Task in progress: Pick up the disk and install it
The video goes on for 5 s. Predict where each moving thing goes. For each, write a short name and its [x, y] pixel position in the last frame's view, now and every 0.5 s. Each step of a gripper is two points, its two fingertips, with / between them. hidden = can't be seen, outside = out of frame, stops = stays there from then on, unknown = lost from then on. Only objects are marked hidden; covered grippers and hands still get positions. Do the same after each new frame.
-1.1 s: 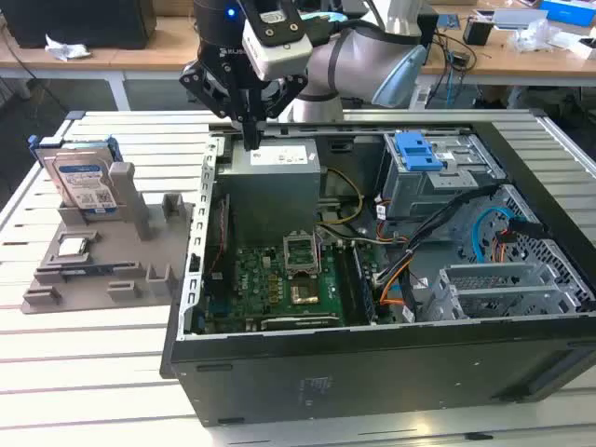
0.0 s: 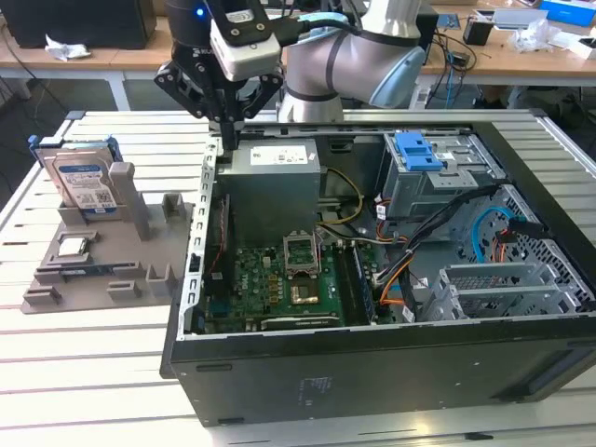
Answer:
black two-finger gripper: [226, 151]/[234, 150] [214, 151]/[222, 150] [203, 151]/[210, 150] [191, 152]/[198, 151] [179, 152]/[186, 151] [170, 152]/[178, 151] [162, 152]/[169, 151] [153, 152]/[160, 152] [144, 153]/[152, 152] [137, 153]/[144, 152] [129, 153]/[137, 152]

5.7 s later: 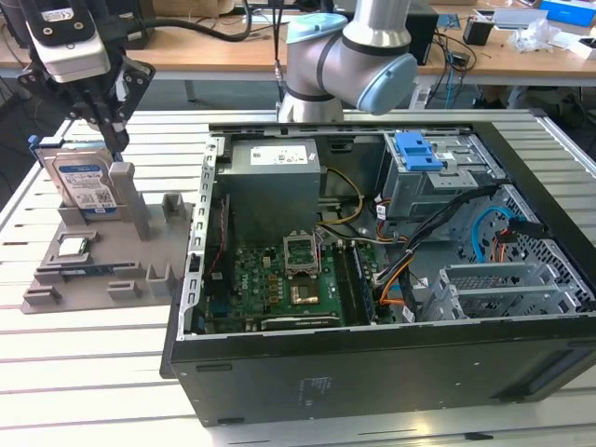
black two-finger gripper: [115, 153]/[122, 152] [105, 153]/[112, 152] [95, 153]/[102, 152] [86, 153]/[93, 152] [74, 153]/[82, 152] [66, 153]/[73, 152] [58, 153]/[66, 153] [52, 154]/[59, 153] [46, 154]/[53, 153] [36, 154]/[44, 153] [29, 154]/[36, 153]

